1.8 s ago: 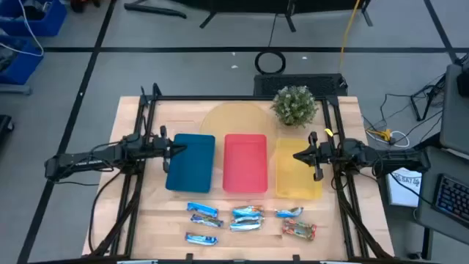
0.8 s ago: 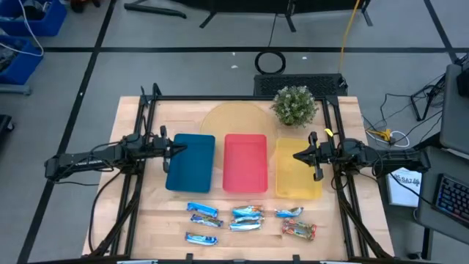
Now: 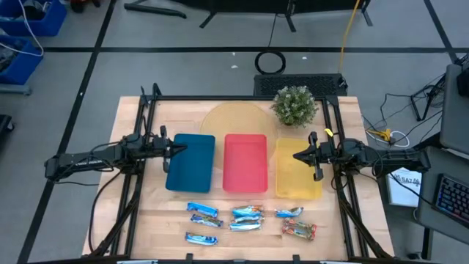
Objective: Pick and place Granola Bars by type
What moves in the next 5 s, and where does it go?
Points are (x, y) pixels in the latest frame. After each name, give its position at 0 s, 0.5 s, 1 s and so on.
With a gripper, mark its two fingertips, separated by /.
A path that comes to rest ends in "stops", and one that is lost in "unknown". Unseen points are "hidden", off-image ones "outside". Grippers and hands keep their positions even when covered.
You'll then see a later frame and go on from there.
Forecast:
robot's left gripper: (188, 146)/(188, 148) (188, 146)/(188, 148) (188, 146)/(188, 148) (188, 146)/(188, 148) (188, 146)/(188, 148) (187, 146)/(188, 147) (188, 151)/(188, 153) (198, 170)/(197, 172) (199, 208)/(199, 211) (204, 219)/(202, 233) (204, 217)/(203, 228)

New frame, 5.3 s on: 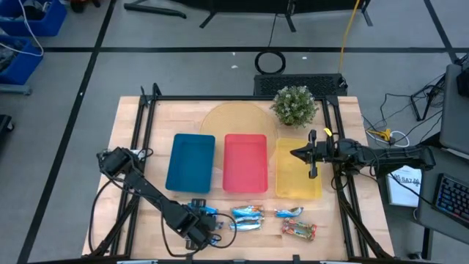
blue and brown granola bar: (207, 222) (204, 205) (192, 168) (191, 173) (194, 178) stops
robot's left gripper: (205, 219)/(203, 227) (199, 202)/(199, 204) (190, 170)/(190, 171) (190, 172)/(190, 175) (193, 161)/(194, 170) (189, 163)/(189, 163) (190, 167)/(190, 167) stops
robot's right gripper: (290, 153)/(290, 153) (289, 154)/(289, 154) (288, 155)/(288, 155) (288, 155)/(288, 155) (288, 155)/(288, 155) (288, 154)/(288, 154) (289, 150)/(289, 150) (286, 154)/(286, 154) (289, 202)/(289, 202) (296, 237)/(298, 228) (293, 239)/(293, 230)

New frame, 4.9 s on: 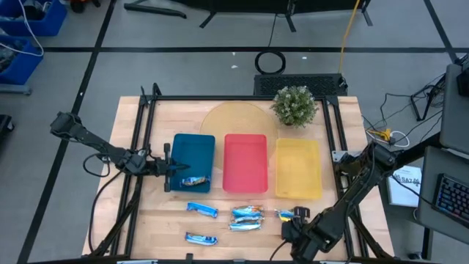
robot's left gripper: (191, 167)/(191, 167) (191, 167)/(191, 167) (191, 167)/(191, 168) (191, 167)/(191, 168) (191, 167)/(191, 167) (190, 166)/(191, 166) (190, 166)/(191, 166) (190, 166)/(191, 166) (190, 165)/(190, 166) (190, 165)/(190, 165) (209, 178)/(209, 178)
robot's right gripper: (292, 242)/(292, 231) (293, 239)/(293, 231) (292, 236)/(293, 231) (289, 242)/(289, 241) (297, 191)/(297, 190) (289, 177)/(289, 177) (287, 181)/(287, 178) (274, 178)/(275, 170) (259, 191)/(259, 185) (269, 186)/(269, 186) (277, 184)/(277, 184)

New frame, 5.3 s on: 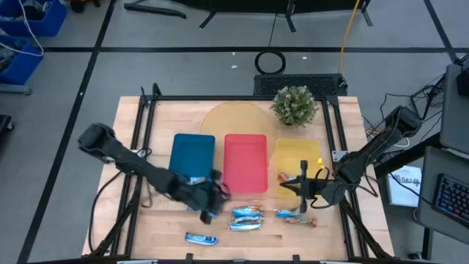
light blue granola bar: (247, 213) (247, 213) (247, 213) (247, 214) (247, 211) (246, 198) (245, 185) (245, 178) stops
robot's left gripper: (232, 196)/(231, 200) (240, 211)/(234, 225) (241, 204)/(236, 217) (239, 207)/(235, 217) (239, 208)/(237, 214) (241, 205)/(240, 207) (238, 168)/(239, 170) (237, 178)/(237, 183) (228, 167)/(227, 176) (202, 165)/(202, 165) (201, 165)/(201, 166)

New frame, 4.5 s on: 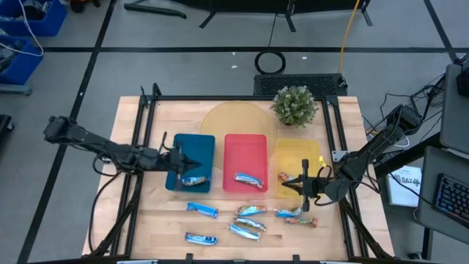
bright blue granola bar: (202, 210) (202, 210) (202, 210) (202, 210) (202, 210) (202, 210) (202, 210) (202, 210) (202, 210) (202, 210) (198, 200)
robot's left gripper: (202, 165)/(202, 165) (201, 165)/(201, 166) (201, 166)/(200, 168) (201, 166)/(200, 168) (201, 167)/(200, 167) (197, 184)/(195, 190) (199, 181)/(198, 194) (202, 202)/(199, 215) (201, 202)/(199, 214) (198, 211)/(197, 215) (199, 198)/(198, 199)
robot's right gripper: (282, 184)/(282, 184) (276, 177)/(276, 177) stops

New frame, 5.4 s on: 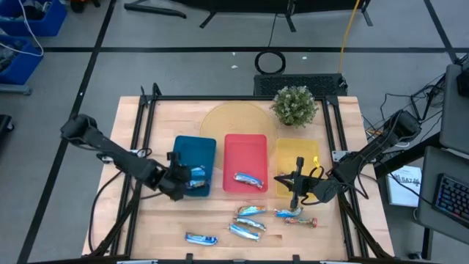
bright blue granola bar: (191, 172) (194, 181) (194, 176) (194, 172) stops
light blue and orange granola bar: (251, 210) (251, 210) (251, 210) (251, 210) (251, 210) (251, 210) (251, 210) (251, 211) (251, 213) (247, 192) (243, 171)
robot's left gripper: (188, 172)/(188, 173) (191, 179)/(191, 181) (197, 174)/(196, 182) (199, 162)/(199, 162) (197, 156)/(197, 156) (197, 159)/(197, 161) stops
robot's right gripper: (274, 177)/(274, 177) (274, 177)/(274, 177) (273, 181)/(273, 181) (273, 181)/(273, 181) (265, 183)/(265, 183) (255, 222)/(253, 212) (263, 220)/(262, 209) (261, 216)/(260, 207) (259, 216)/(258, 210) (256, 213)/(256, 212) (249, 176)/(249, 175)

